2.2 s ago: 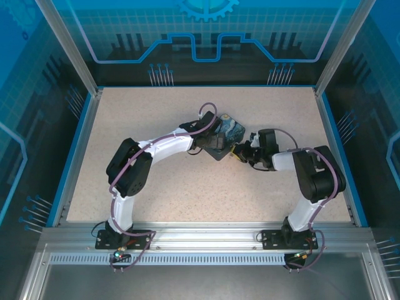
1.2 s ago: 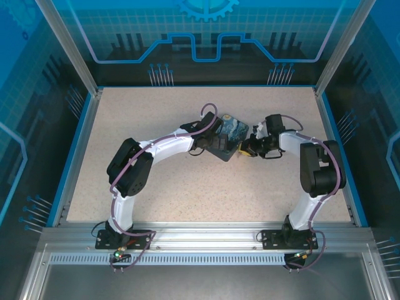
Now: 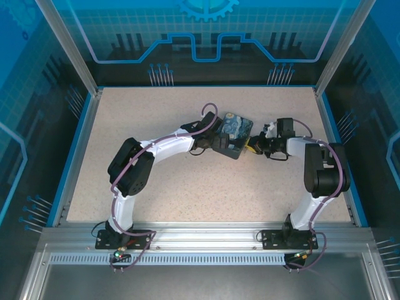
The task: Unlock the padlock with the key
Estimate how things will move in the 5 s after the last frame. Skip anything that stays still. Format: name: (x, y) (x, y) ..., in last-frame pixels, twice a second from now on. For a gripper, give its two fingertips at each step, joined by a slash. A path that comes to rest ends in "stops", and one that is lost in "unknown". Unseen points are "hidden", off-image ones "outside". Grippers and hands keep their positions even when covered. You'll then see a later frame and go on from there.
Starry Night patterned tin box: (233, 136) (235, 136) (235, 136) (236, 137) (235, 140) (233, 144) (227, 152) stops
small blue padlock with key: (248, 148) (249, 149) (250, 149) (250, 152) (246, 158) (244, 163) (240, 169) stops
robot's left gripper: (202, 141)/(222, 142) (202, 140)/(223, 142) (203, 140)/(223, 142) (200, 138)/(220, 140) (197, 136)/(217, 139) (192, 137)/(213, 141) (186, 144)/(207, 148) (188, 147)/(209, 151) (188, 146)/(210, 149) (194, 153)/(216, 155) (197, 158)/(219, 161)
robot's right gripper: (246, 145)/(247, 146) (249, 147)/(249, 148) (250, 149)/(251, 150) (248, 150)/(249, 151) (246, 159)/(247, 159) (243, 163)/(244, 164) (240, 170)/(241, 170) (241, 170)/(251, 175) (250, 160)/(259, 165) (246, 169)/(253, 173) (245, 164)/(251, 168)

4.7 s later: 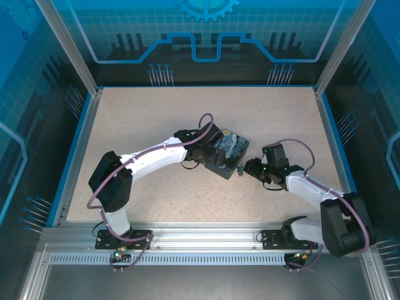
Starry Night patterned tin box: (226, 154) (226, 154) (226, 154) (226, 154) (226, 154) (226, 153) (227, 152) (227, 151) (228, 149) (229, 144) (233, 143)
small blue padlock with key: (240, 170) (240, 170) (239, 171) (238, 171) (238, 171) (238, 170) (239, 169) (240, 169) (241, 164) (245, 155) (249, 154)
robot's left gripper: (196, 156)/(218, 160) (197, 158)/(219, 161) (198, 157)/(220, 160) (198, 156)/(220, 159) (198, 156)/(220, 159) (198, 154)/(220, 156) (197, 155)/(218, 158) (196, 153)/(217, 158) (197, 151)/(218, 155) (199, 148)/(220, 152) (204, 147)/(224, 150)
robot's right gripper: (246, 168)/(252, 171) (244, 166)/(249, 169) (239, 167)/(243, 169) (237, 171)/(243, 174) (238, 172)/(244, 174) (236, 170)/(241, 172) (237, 170)/(239, 171) (239, 170)/(241, 171) (238, 166)/(239, 166) (242, 155)/(243, 156) (249, 153)/(250, 154)

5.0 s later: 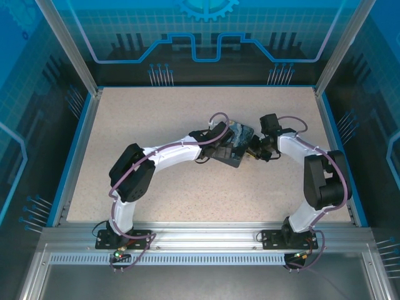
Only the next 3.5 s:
Starry Night patterned tin box: (233, 143) (242, 142) (235, 139) (228, 139) (223, 139) stops
small blue padlock with key: (249, 154) (259, 154) (256, 146) (262, 159) (266, 170) stops
robot's left gripper: (204, 147)/(224, 150) (206, 146)/(227, 150) (201, 144)/(222, 148) (185, 139)/(206, 142) (171, 133)/(193, 134) (132, 134)/(156, 132) (120, 148)/(142, 144) (127, 140)/(148, 138)
robot's right gripper: (249, 153)/(250, 154) (258, 151)/(258, 152) (256, 144)/(256, 145) (265, 155)/(265, 156) (263, 156)/(274, 169) (275, 129)/(295, 141) (276, 144)/(299, 149) (262, 144)/(283, 144)

